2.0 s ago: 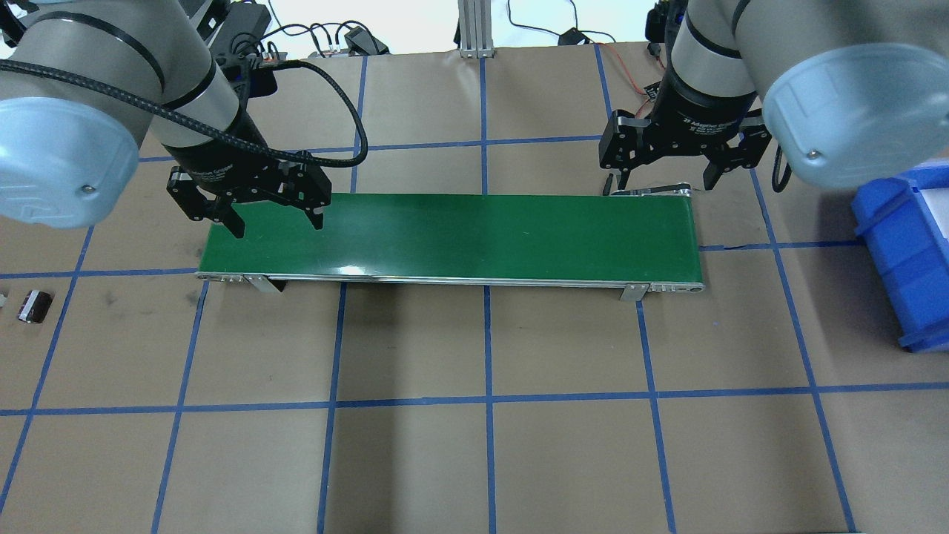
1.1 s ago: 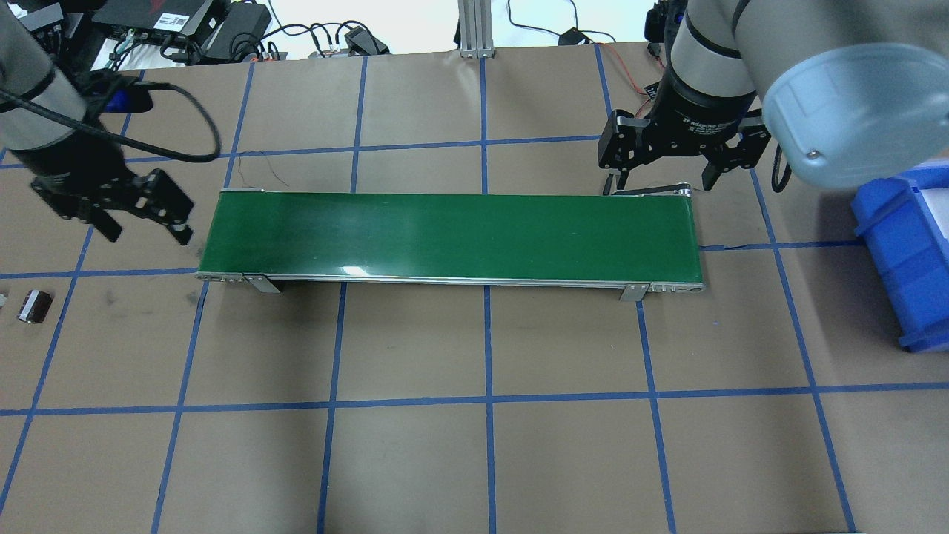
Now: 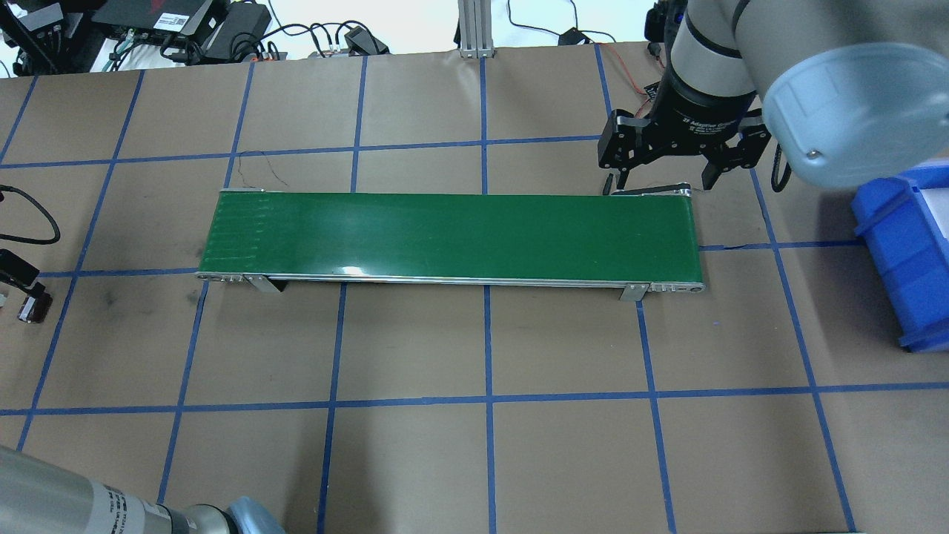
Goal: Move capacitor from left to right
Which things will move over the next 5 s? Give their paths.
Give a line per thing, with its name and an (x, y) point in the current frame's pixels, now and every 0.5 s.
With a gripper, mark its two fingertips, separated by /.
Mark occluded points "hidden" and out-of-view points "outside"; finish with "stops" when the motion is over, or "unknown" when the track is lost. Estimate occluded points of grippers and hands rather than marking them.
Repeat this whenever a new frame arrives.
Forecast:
small dark capacitor: (36, 307) (36, 307) (36, 307) (32, 303) (26, 296) (20, 288) (56, 248) (139, 215) (210, 216) (227, 230) (247, 230)
robot's left gripper: outside/(36, 292) outside/(43, 302) (10, 302)/(47, 306) (5, 307)/(39, 314) (12, 309)/(37, 315) (6, 306)/(23, 310) (33, 250)/(53, 253) (144, 201)/(164, 201) (204, 221)/(222, 220) (215, 233)/(232, 232) (210, 236)/(241, 231)

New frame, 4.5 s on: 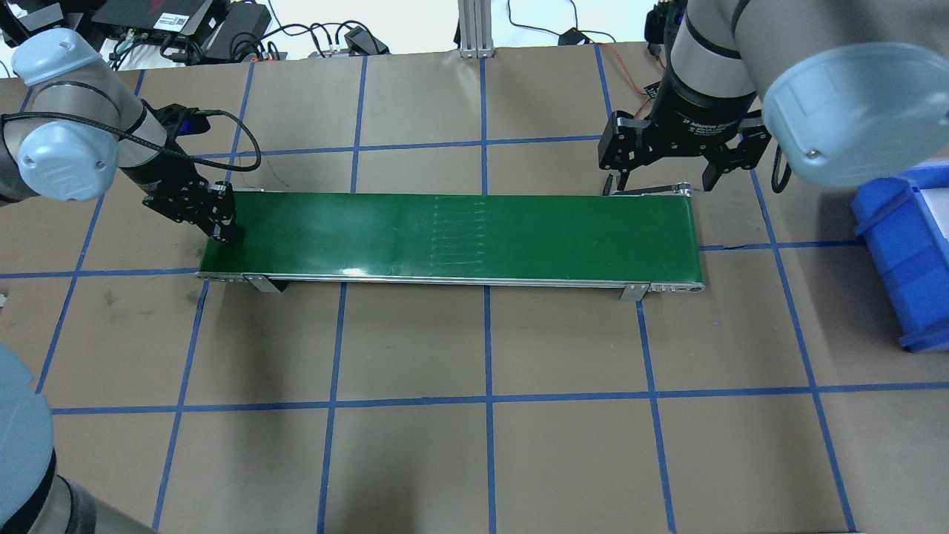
small dark capacitor: (225, 230) (246, 230) (266, 230) (289, 230) (314, 231) (339, 231) (364, 231) (390, 231) (417, 232) (443, 233) (470, 233)
robot's left gripper: (215, 232)/(232, 231) (211, 237)/(241, 232) (188, 231)/(244, 220) (150, 219)/(217, 212) (150, 217)/(221, 211) (152, 218)/(223, 213) (152, 217)/(223, 211) (155, 218)/(225, 213) stops
robot's right gripper: (621, 184)/(699, 185) (622, 184)/(701, 184) (617, 177)/(694, 178) (590, 171)/(656, 173) (599, 199)/(658, 200) (600, 213)/(656, 213) (600, 217)/(656, 217) (600, 217)/(655, 218) (599, 219)/(654, 220) (595, 220)/(651, 221) (593, 223)/(648, 224)

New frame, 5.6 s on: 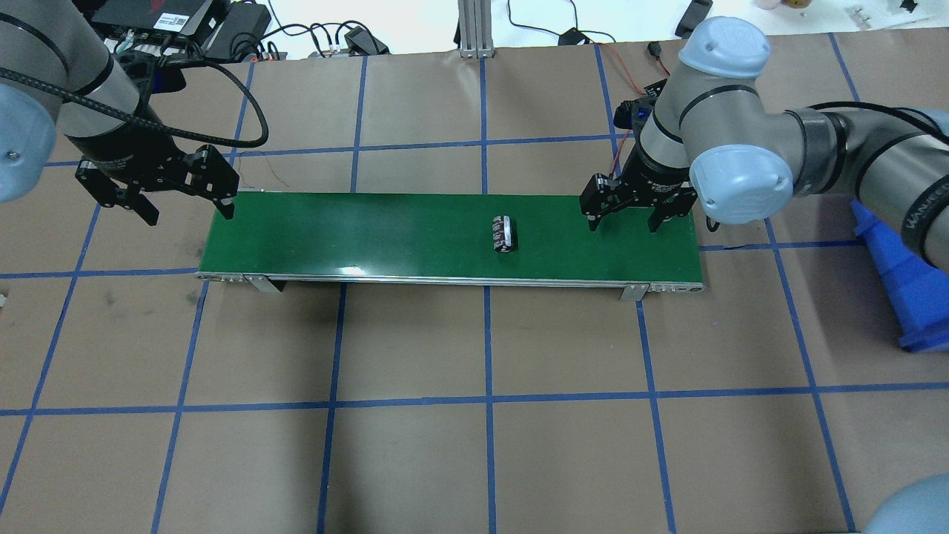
small dark capacitor: (504, 233) (532, 234) (559, 234) (587, 236) (614, 237) hidden hidden hidden hidden (947, 227) (947, 229)
robot's right gripper: (592, 224)/(646, 226) (588, 222)/(641, 225) (582, 223)/(634, 228) (569, 229)/(619, 234) (594, 238)/(635, 239) (651, 215)/(672, 213) (819, 171)/(841, 166) outside outside outside (930, 179)/outside

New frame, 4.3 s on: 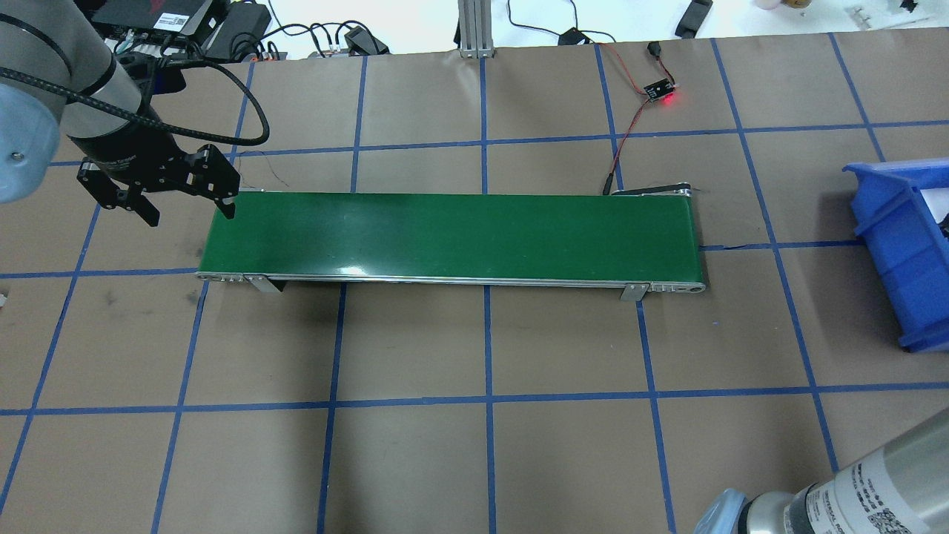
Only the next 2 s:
robot's right gripper: (945, 235)/outside outside (838, 152)/(911, 134) (679, 167)/(757, 155) (630, 180)/(708, 168)

